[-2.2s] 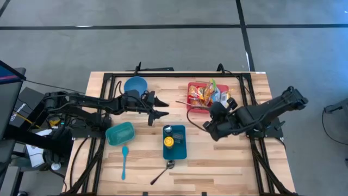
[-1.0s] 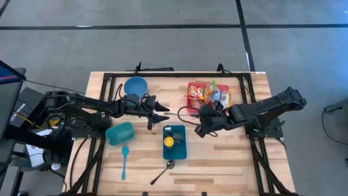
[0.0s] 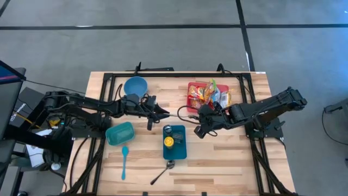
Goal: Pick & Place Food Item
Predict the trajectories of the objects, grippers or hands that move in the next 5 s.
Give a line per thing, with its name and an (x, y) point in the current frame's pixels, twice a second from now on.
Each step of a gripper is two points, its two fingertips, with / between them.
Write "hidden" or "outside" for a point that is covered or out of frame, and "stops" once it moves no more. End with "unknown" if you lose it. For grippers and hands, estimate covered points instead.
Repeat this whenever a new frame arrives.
silver metal spoon: (181, 116) (181, 116) (181, 116) (170, 115) (160, 114) (153, 116) (146, 117) (136, 119) (126, 121) (128, 120) (134, 119)
teal plastic container: (120, 134) (120, 134) (120, 134) (120, 134) (120, 134) (120, 134) (120, 134) (120, 134) (120, 134) (125, 132) (131, 131)
robot's left gripper: (170, 113)/(170, 115) (170, 114)/(170, 114) (170, 112)/(170, 112) (166, 111)/(166, 111) (149, 112)/(149, 112) (144, 114)/(144, 114) (134, 114)/(134, 114) (125, 119)/(125, 119) (117, 118)/(117, 118) (119, 118)/(119, 118) (127, 121)/(127, 121)
robot's right gripper: (198, 118)/(198, 118) (198, 119)/(198, 119) (197, 120)/(198, 118) (202, 115)/(205, 111) (205, 110)/(208, 106) (204, 105)/(208, 101) stops

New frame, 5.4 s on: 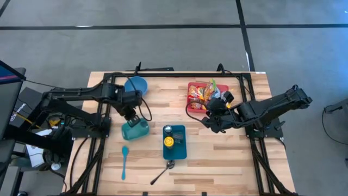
silver metal spoon: (139, 119) (142, 118) (146, 123) (146, 125) (145, 121) (144, 123) (144, 125) (144, 126) (144, 124) (145, 121) (148, 121)
teal plastic container: (135, 129) (141, 127) (141, 127) (143, 127) (143, 127) (144, 127) (145, 127) (146, 127) (147, 125) (148, 124) (149, 123)
robot's left gripper: (134, 117)/(134, 117) (138, 117)/(139, 117) (143, 121)/(143, 121) (143, 123)/(143, 123) (141, 121)/(141, 121) (139, 121)/(139, 121) (134, 124)/(134, 124) (136, 127)/(136, 127) (136, 123)/(136, 124) (137, 120)/(137, 120) (139, 119)/(139, 119)

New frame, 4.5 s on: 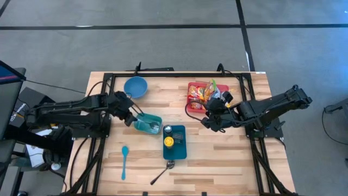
robot's left gripper: (137, 120)/(137, 120) (139, 119)/(139, 119) (139, 116)/(139, 117) (139, 115)/(139, 116) (139, 115)/(139, 116) (138, 115)/(140, 116) (140, 112)/(142, 114) (142, 114)/(143, 115) (153, 117)/(152, 117) (157, 112)/(157, 112) (161, 117)/(161, 117)

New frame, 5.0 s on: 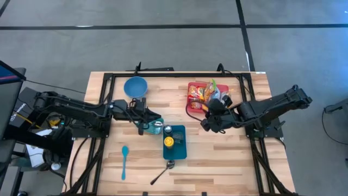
robot's left gripper: (161, 117)/(161, 117) (160, 119)/(160, 119) (153, 135)/(153, 135) (135, 138)/(135, 139) (126, 143)/(126, 143) (121, 144)/(121, 144) (122, 146)/(123, 148) (124, 146)/(125, 149) (124, 148)/(125, 150) stops
robot's right gripper: (203, 110)/(207, 106) (204, 129)/(206, 125) (204, 134)/(206, 129) (201, 129)/(203, 124) stops

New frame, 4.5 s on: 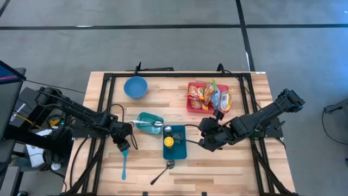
blue plastic spoon: (125, 162) (126, 164) (128, 166) (137, 167) (150, 153) (155, 137) (158, 120) (159, 108) (159, 103) (159, 97) (161, 89)
robot's left gripper: (125, 149)/(126, 150) (125, 151)/(125, 151) (130, 154)/(130, 154) (140, 153)/(140, 153) (150, 139)/(150, 139) (152, 123)/(152, 123) (150, 107)/(150, 107) (147, 97)/(147, 97) (144, 91)/(144, 91) (145, 90)/(145, 91) (146, 84)/(146, 84)
robot's right gripper: (199, 127)/(201, 123) (199, 128)/(201, 123) (199, 128)/(201, 123) (198, 125)/(200, 120) (198, 121)/(200, 116) (198, 121)/(200, 116) (196, 120)/(198, 115) (185, 108)/(187, 104) (182, 101)/(185, 97) (180, 104)/(183, 101) (183, 101)/(185, 99)

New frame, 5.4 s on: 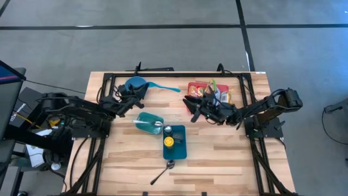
blue plastic spoon: (163, 87) (170, 89) (172, 90) (172, 91) (172, 91) (172, 91) (172, 91) (172, 89) (172, 88) (180, 86) (190, 87)
robot's left gripper: (148, 83)/(148, 83) (156, 84)/(156, 84) (157, 85)/(157, 85) (157, 86)/(157, 86) (157, 86)/(157, 86) (157, 86)/(157, 86) (157, 86)/(157, 86) (158, 86)/(158, 86) (162, 92)/(163, 95) (165, 101)/(166, 106) (166, 105)/(167, 110)
robot's right gripper: (183, 99)/(185, 97) (184, 100)/(185, 96) (184, 96)/(186, 93) (184, 95)/(185, 93) (183, 96)/(184, 95) (184, 95)/(184, 94) (184, 95)/(184, 94) (184, 94)/(184, 94) (185, 93)/(185, 93) (192, 88)/(193, 87) (201, 89)/(201, 89)

